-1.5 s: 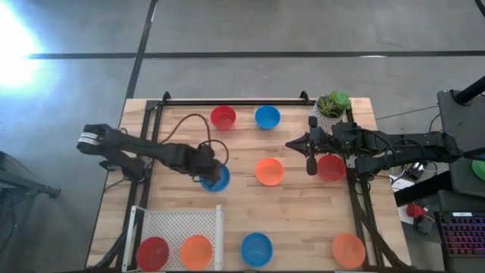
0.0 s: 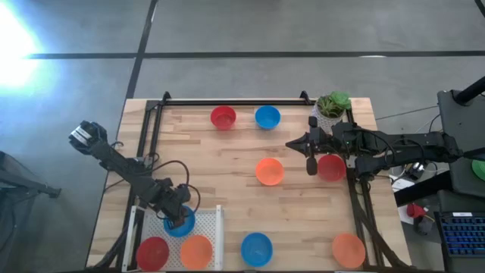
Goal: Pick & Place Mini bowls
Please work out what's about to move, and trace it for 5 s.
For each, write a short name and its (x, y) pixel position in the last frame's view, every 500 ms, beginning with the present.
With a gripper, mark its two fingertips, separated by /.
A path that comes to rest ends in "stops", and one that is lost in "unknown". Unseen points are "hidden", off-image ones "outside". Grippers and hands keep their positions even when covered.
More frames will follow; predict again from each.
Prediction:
robot's left gripper: (176, 207)/(176, 207) (178, 210)/(178, 210) (177, 210)/(178, 211) (178, 207)/(178, 209) (192, 178)/(193, 179) (198, 141)/(198, 141) (200, 118)/(200, 118) (210, 116)/(210, 116) stops
robot's right gripper: (286, 145)/(286, 145) (286, 144)/(286, 144) (286, 145)/(286, 144) (286, 144)/(286, 144) (285, 142)/(285, 142) (285, 140)/(285, 140) (286, 135)/(286, 135) stops

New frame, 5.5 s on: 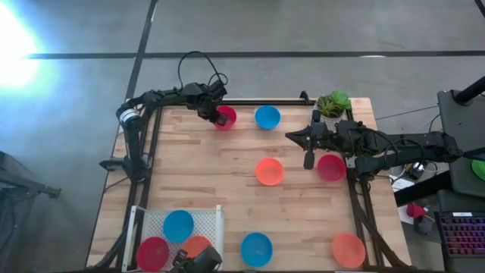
red mini bowl: (224, 118) (217, 116) (210, 115) (197, 140) (183, 171) (169, 200) (160, 223) (160, 237) (157, 244) (153, 250) (152, 253)
robot's left gripper: (210, 118)/(213, 120) (211, 119)/(211, 119) (202, 108)/(202, 108) (184, 122)/(184, 122) (178, 158)/(178, 158) (171, 186)/(171, 186) (167, 208)/(167, 208) (168, 224)/(168, 224) (166, 227)/(166, 227) (162, 234)/(162, 234) (157, 238)/(157, 238)
robot's right gripper: (285, 135)/(285, 135) (285, 135)/(285, 135) (285, 135)/(285, 135) (285, 135)/(285, 135) (285, 135)/(285, 135) (285, 135)/(285, 135) (285, 137)/(285, 136) (286, 154)/(286, 154) (289, 166)/(289, 166) stops

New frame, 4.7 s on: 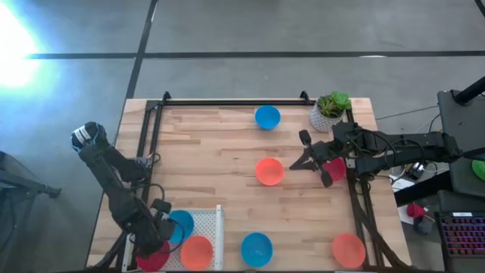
robot's left gripper: (160, 236)/(160, 236) (158, 237)/(158, 237) (158, 237)/(158, 237) (157, 234)/(157, 236) (157, 236)/(156, 238) (179, 218)/(178, 221) (186, 177)/(187, 180) (182, 155)/(183, 158) (181, 142)/(183, 144) stops
robot's right gripper: (290, 168)/(290, 168) (290, 168)/(290, 168) (290, 168)/(290, 168) (290, 168)/(290, 168) (290, 168)/(290, 168) (288, 163)/(288, 163) (285, 132)/(285, 132) (280, 116)/(280, 116) (270, 108)/(270, 108) (273, 107)/(274, 107) (277, 107)/(282, 104)

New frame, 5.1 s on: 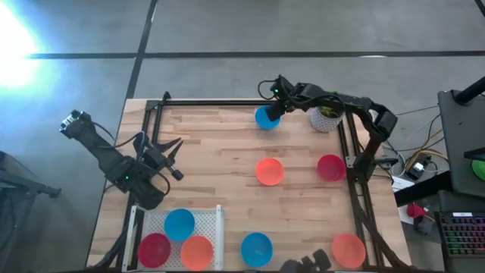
blue mini bowl: (268, 118) (268, 118) (268, 118) (268, 118) (259, 114) (247, 118) (238, 130) (231, 144) (230, 148) (231, 150) (231, 152)
robot's right gripper: (278, 108)/(283, 106) (276, 115)/(280, 112) (274, 118)/(277, 116) (275, 112)/(275, 112) (268, 103)/(268, 103) (251, 108)/(251, 108) (241, 121)/(241, 121) (232, 134)/(232, 134) (232, 140)/(232, 140) stops

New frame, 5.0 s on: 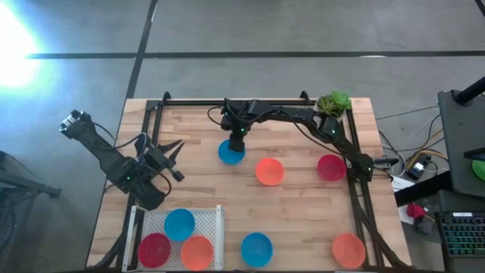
blue mini bowl: (231, 152) (231, 152) (231, 152) (231, 152) (231, 152) (231, 152) (231, 152) (231, 152) (231, 152) (229, 153) (216, 154)
robot's left gripper: (182, 140)/(184, 142) (183, 142)/(185, 144) (185, 135)/(187, 137) (184, 123)/(186, 124) (197, 120)/(200, 122) (208, 129)/(211, 131) (215, 141)/(218, 143) (216, 145)/(219, 147) (219, 148)/(222, 149) (221, 148)/(221, 148) (209, 142)/(209, 142)
robot's right gripper: (231, 142)/(232, 138) (235, 137)/(236, 134) (238, 130)/(238, 126) (248, 126)/(247, 122) (259, 120)/(259, 117) (271, 120)/(271, 116) (277, 122)/(276, 118) stops

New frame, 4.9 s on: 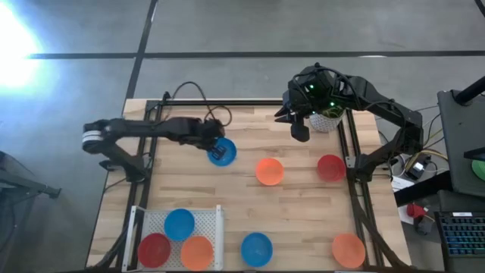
blue mini bowl: (221, 152) (196, 164) (184, 178) (180, 195) (177, 211) (176, 219) (177, 221) (179, 222) (180, 227) stops
robot's left gripper: (213, 143)/(213, 143) (188, 147)/(188, 147) (178, 172)/(178, 172) (180, 195)/(180, 195) (179, 203)/(179, 203) (180, 206)/(180, 206) (180, 205)/(180, 206) (179, 205)/(178, 209) (182, 210)/(181, 214) (190, 190)/(189, 193) (197, 160)/(197, 161)
robot's right gripper: (276, 121)/(275, 117) (275, 121)/(275, 117) (275, 121)/(275, 117) (275, 121)/(275, 117) (276, 125)/(275, 122) (276, 127)/(275, 124) (276, 127)/(275, 124) (276, 127)/(275, 124) (276, 127)/(275, 124) (275, 128)/(275, 125) (281, 142)/(281, 142)

